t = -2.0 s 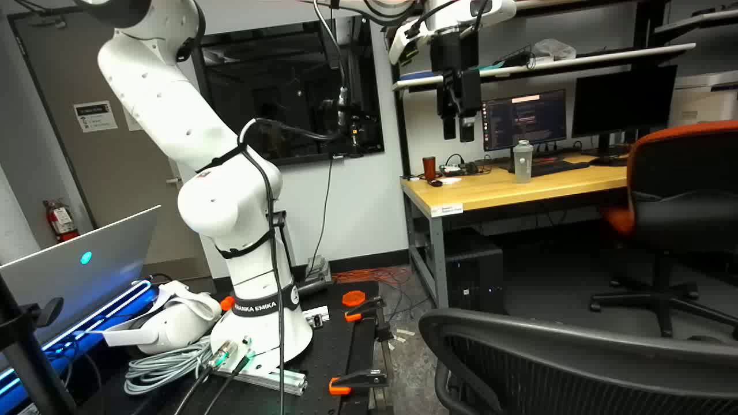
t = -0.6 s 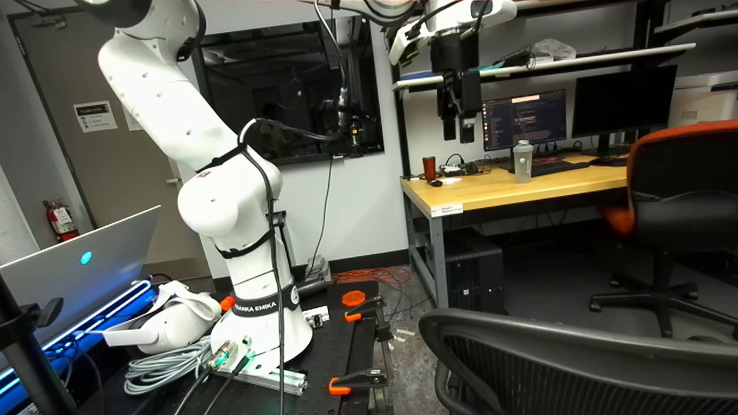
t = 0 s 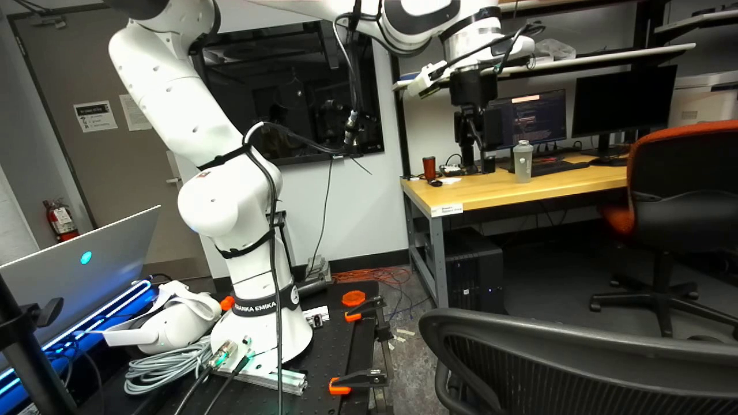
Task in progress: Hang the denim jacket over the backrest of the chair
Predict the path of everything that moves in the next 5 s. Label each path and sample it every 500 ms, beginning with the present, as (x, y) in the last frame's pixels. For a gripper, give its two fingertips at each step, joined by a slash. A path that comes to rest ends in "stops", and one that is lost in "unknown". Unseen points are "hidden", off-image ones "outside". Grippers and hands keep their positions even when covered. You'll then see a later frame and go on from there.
gripper: (490, 173)/(471, 167) (522, 208)/(498, 198) (529, 213)/(504, 204) (524, 241)/(500, 228) (540, 281)/(513, 265) (547, 286)/(519, 270) (546, 306)/(518, 287) (564, 331)/(534, 310) (574, 339)/(545, 319) (573, 353)/(554, 339) (569, 347)/(567, 345)

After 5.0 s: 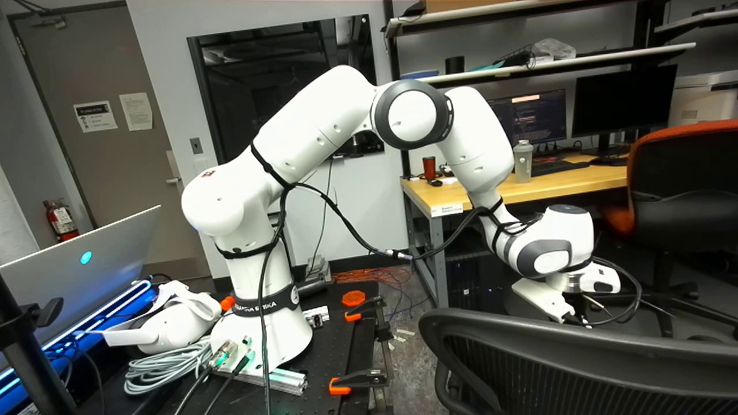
blue denim jacket: hidden (566, 364) (586, 329) (618, 288) (643, 242) (653, 200) (663, 179) (672, 179) (678, 189) stops
gripper: (569, 347)/(567, 345) (577, 323)/(575, 322) (607, 260)/(605, 259) (641, 179)/(638, 178) (687, 83)/(683, 83) outside outside outside outside outside outside

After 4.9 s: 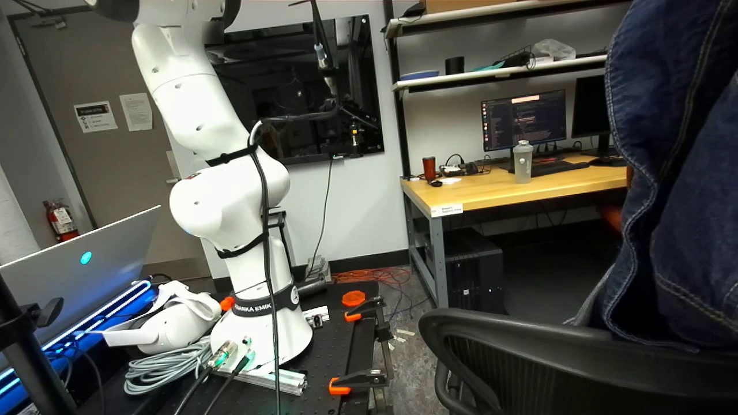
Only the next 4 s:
blue denim jacket: (680, 184) (670, 233) (657, 294) (638, 351) stops
gripper: outside outside outside outside outside outside/(684, 123) (657, 159)/(603, 153) stops

